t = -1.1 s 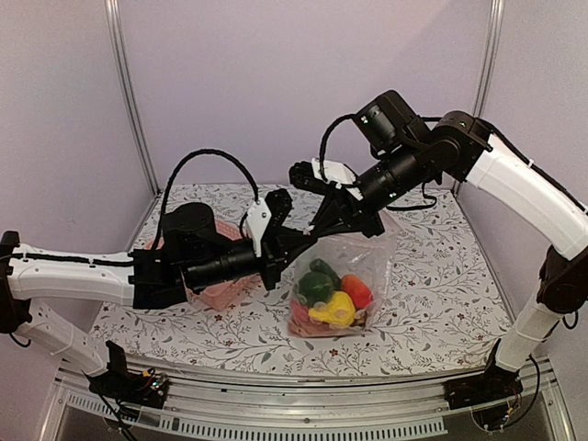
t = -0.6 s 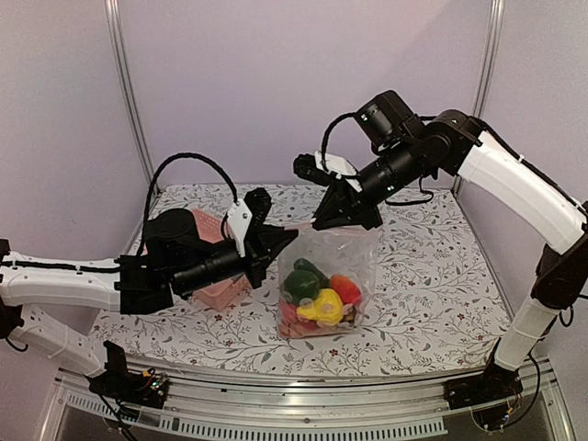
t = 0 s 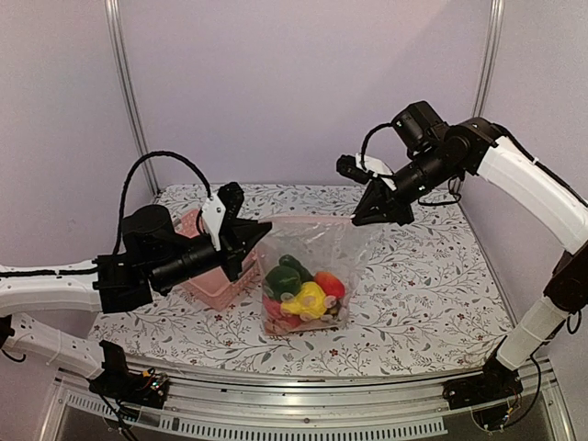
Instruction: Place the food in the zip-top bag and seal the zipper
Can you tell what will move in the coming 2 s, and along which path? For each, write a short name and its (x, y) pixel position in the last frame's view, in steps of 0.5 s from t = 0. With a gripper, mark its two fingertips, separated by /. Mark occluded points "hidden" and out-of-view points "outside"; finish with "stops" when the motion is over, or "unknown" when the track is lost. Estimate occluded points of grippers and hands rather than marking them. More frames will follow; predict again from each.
clear zip-top bag of toy food: (311, 271) (311, 266) (340, 235) (336, 244) (332, 262)
robot's left gripper: (270, 224)/(270, 224) (263, 221)/(263, 221) (302, 177)/(302, 177) (297, 205)/(305, 218) (238, 172)/(263, 188)
robot's right gripper: (357, 221)/(357, 218) (382, 221)/(382, 219) (400, 178)/(400, 176) (403, 244)/(405, 232) (411, 219)/(417, 203)

